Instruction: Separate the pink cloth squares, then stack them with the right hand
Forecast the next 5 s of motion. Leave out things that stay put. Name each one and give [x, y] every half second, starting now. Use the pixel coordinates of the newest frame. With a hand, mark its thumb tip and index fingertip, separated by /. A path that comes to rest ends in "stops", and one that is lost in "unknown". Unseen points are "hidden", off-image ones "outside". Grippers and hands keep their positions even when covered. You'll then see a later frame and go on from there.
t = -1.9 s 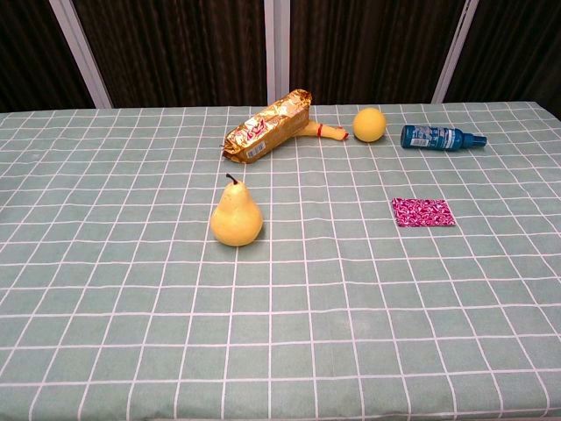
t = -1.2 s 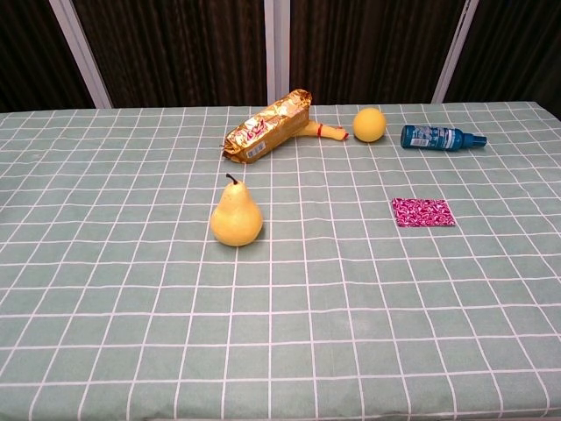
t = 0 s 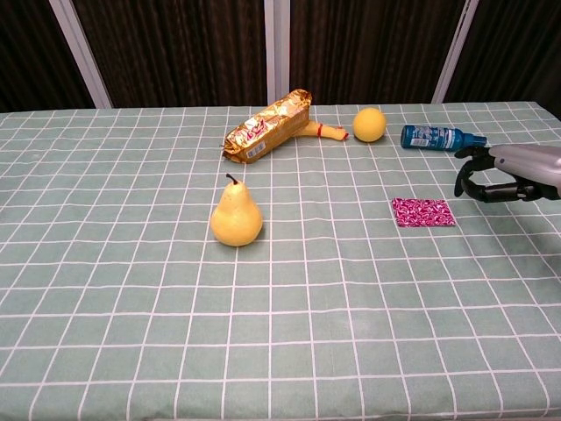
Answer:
pink patterned cloth square: [422, 212] [422, 212] [401, 216] [401, 216] [401, 216] [382, 221] [357, 229] stops
pink patterned cloth square: [422, 213] [422, 213] [422, 213] [422, 213] [422, 213] [407, 214] [406, 214] [406, 214] [408, 219] [409, 224] [409, 225]
right robot hand: [464, 179]/[457, 195] [437, 195]/[432, 208] [394, 208]/[390, 222] [415, 192]/[409, 205] [445, 200]/[441, 217] [416, 205]/[412, 219] [378, 213]/[374, 226] [413, 184]/[408, 197] [411, 197]/[408, 210] [426, 198]/[420, 209] [395, 195]/[391, 207]

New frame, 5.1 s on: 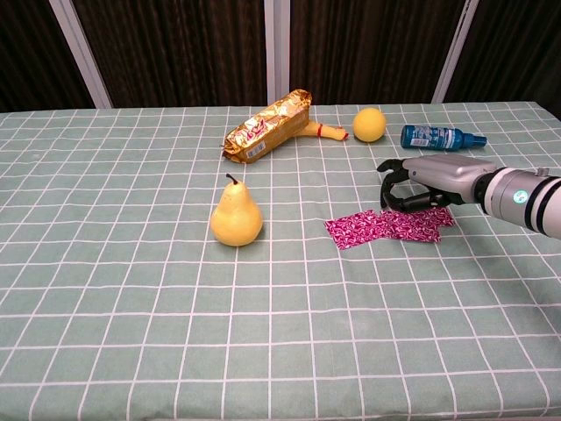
pink patterned cloth square: [409, 225] [420, 235] [429, 242] [429, 242] [436, 251] stops
pink patterned cloth square: [422, 213] [422, 213] [422, 213] [422, 213] [422, 213] [422, 213] [422, 213] [422, 215] [388, 205] [361, 221] [354, 228]
right robot hand: [387, 195]/[383, 207] [394, 209]/[390, 219] [424, 220]/[418, 229] [418, 213]/[415, 224] [435, 219]/[430, 227] [435, 223]/[415, 187] [430, 231]/[414, 196] [430, 231]/[416, 201] [400, 219]/[383, 188] [376, 233]/[357, 205] [367, 239]/[348, 212]

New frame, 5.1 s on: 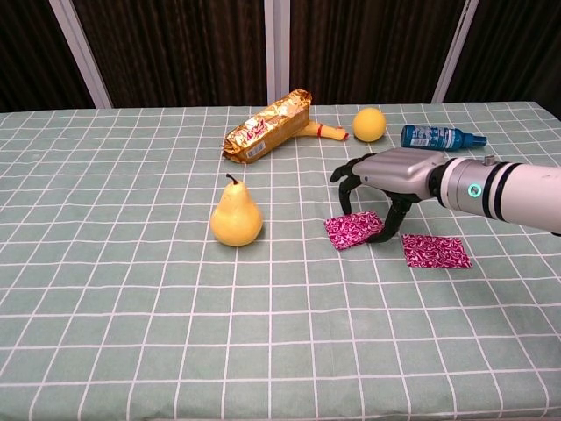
pink patterned cloth square: [436, 251] [436, 251] [436, 251] [436, 251] [436, 251] [436, 251] [431, 247] [393, 233] [356, 224] stops
right robot hand: [366, 239]/[347, 213] [367, 239]/[345, 210] [387, 225]/[363, 193] [442, 246]/[423, 211] [448, 266]/[429, 230] [447, 271]/[428, 234] [442, 263]/[427, 231] [405, 244]/[391, 218] [368, 233]/[352, 209] [367, 237]/[346, 211] [391, 222]/[366, 191]

